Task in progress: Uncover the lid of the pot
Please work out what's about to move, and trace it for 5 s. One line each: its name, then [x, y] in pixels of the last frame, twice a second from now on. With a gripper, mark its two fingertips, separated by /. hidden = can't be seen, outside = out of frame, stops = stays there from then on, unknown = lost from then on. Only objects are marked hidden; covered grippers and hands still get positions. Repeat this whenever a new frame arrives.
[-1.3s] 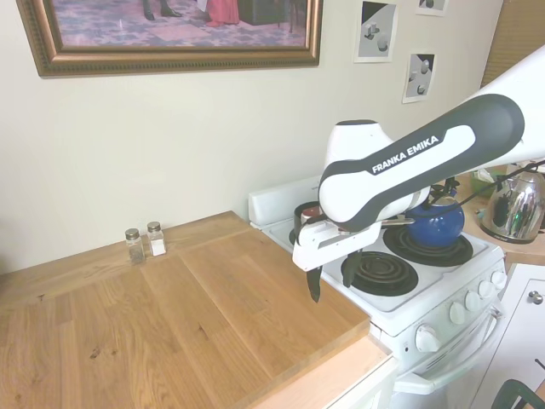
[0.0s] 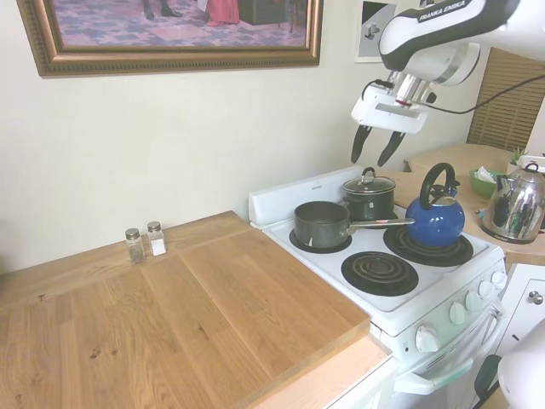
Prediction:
glass pot lid with black handle: [369, 183] [369, 183] [369, 183] [369, 183] [369, 183] [369, 183] [369, 183] [372, 179] [366, 155] [296, 174] [258, 213]
robot gripper: [353, 163]/[380, 165] [357, 157]/[383, 161] [358, 158]/[384, 163] [356, 171]/[379, 176] [358, 173]/[375, 177] [360, 175]/[371, 177] [361, 176]/[369, 177] [366, 170]/[372, 171] [357, 145]/[364, 145] [285, 163]/[293, 163] [251, 204]/[258, 203]

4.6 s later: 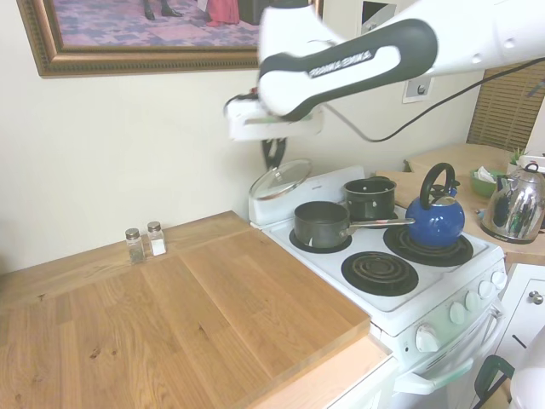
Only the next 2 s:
glass pot lid with black handle: [280, 179] [252, 221] [224, 263] stops
robot gripper: [269, 169]/[277, 168] [246, 213]/[253, 211] [223, 256]/[230, 255] [223, 258]/[230, 256] [219, 262]/[235, 258]

